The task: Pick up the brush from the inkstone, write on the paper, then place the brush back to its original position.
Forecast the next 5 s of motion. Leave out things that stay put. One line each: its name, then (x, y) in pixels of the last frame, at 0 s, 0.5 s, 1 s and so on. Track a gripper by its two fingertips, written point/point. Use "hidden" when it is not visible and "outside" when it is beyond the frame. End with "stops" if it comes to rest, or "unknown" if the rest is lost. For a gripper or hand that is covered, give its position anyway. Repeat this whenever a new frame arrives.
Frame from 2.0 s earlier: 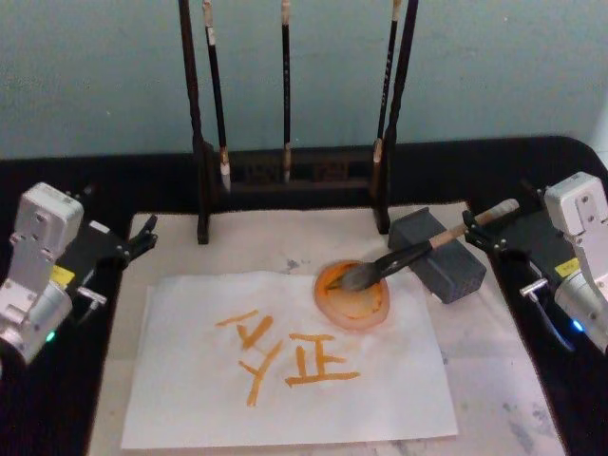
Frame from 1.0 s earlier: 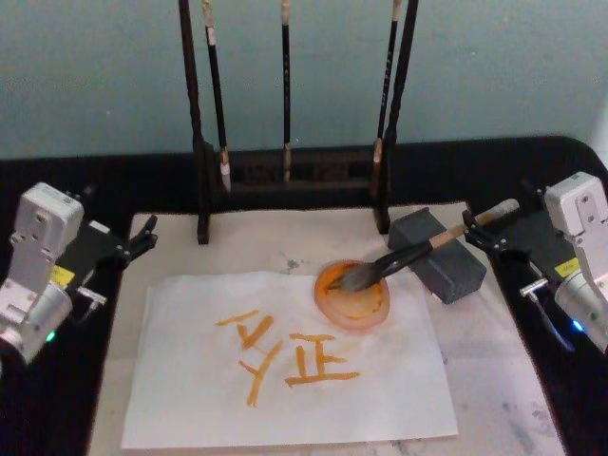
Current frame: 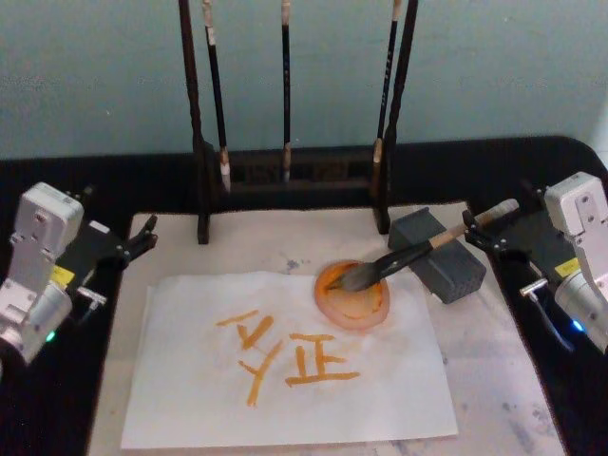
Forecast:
robot's right gripper: (466, 212)/(521, 180) (471, 206)/(528, 179) (478, 212)/(527, 208) (475, 215)/(512, 233) (460, 205)/(489, 232) (448, 199)/(474, 229) (449, 187)/(474, 216) (447, 187)/(472, 215) (450, 190)/(474, 218) (457, 195)/(480, 223) (457, 196)/(479, 222)

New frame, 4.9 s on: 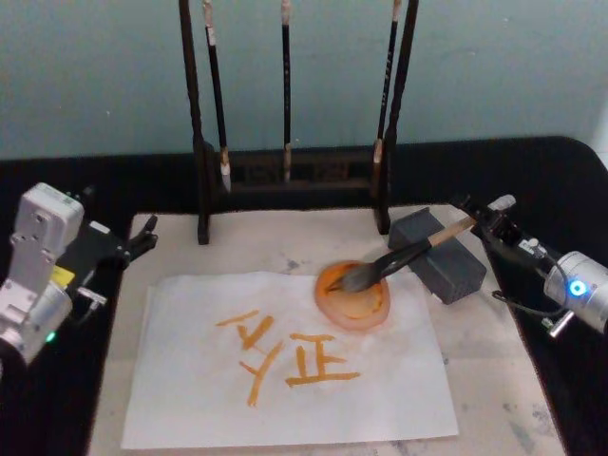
large calligraphy brush: (421, 245) (421, 245) (420, 245) (419, 230) (417, 215) (413, 200) (396, 184) (374, 178) (340, 189) (305, 203) (282, 214)
robot's right gripper: (457, 195)/(480, 223) (461, 200)/(474, 217) (467, 207)/(471, 212) (467, 206)/(471, 211) (464, 172)/(468, 177) (456, 145)/(461, 149) (429, 122)/(436, 121) (391, 120)/(399, 115) (338, 139)/(347, 131) (297, 160)/(305, 151) (273, 165)/(280, 156)

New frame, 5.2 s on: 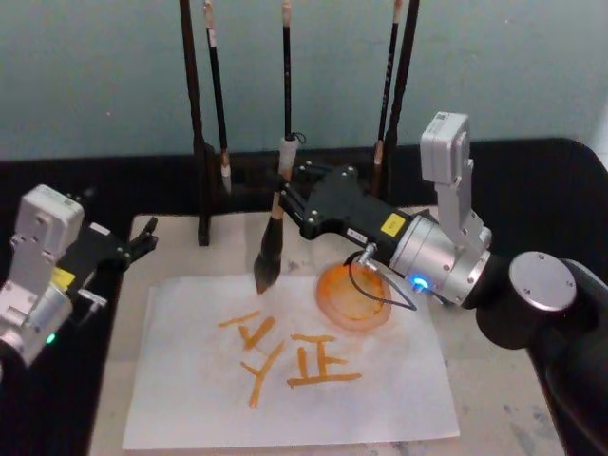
large calligraphy brush: (276, 217) (275, 211) (273, 212) (275, 218) (281, 217) (289, 217) (301, 216) (312, 209) (328, 192) (381, 170) (407, 177)
robot's right gripper: (268, 167)/(276, 158) (268, 160)/(276, 152) (265, 161)/(273, 153) (267, 168)/(275, 160) (276, 168)/(283, 160) (284, 171)/(292, 163) (297, 170)/(305, 161) (308, 166)/(316, 158) (326, 141)/(334, 133) (402, 102)/(411, 98) (442, 116)/(449, 116)

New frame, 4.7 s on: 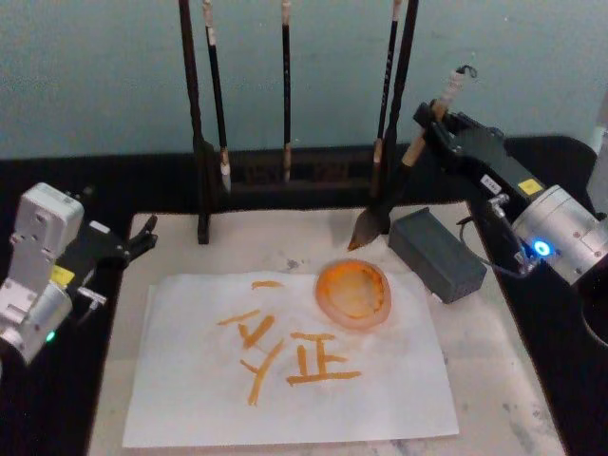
large calligraphy brush: (406, 165) (407, 184) (408, 201) (404, 208) (406, 212) (408, 217) (406, 222) (407, 226) (410, 228) stops
robot's right gripper: (424, 104)/(433, 101) (443, 127)/(449, 128) (435, 143)/(440, 147) (434, 152)/(439, 156) (437, 157)/(442, 161) (439, 161)/(444, 165) (436, 166)/(441, 170) (440, 169)/(445, 173) (447, 174)/(452, 179) (449, 178)/(453, 183) (444, 173)/(455, 185)

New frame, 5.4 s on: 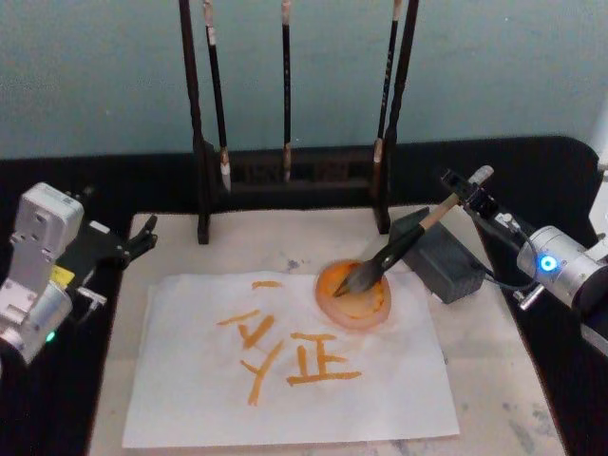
robot's right gripper: (439, 168)/(459, 189) (437, 166)/(462, 192) (438, 174)/(463, 201) (450, 183)/(473, 208) (470, 198)/(492, 222) (445, 206)/(489, 197) (417, 235)/(467, 204) stops

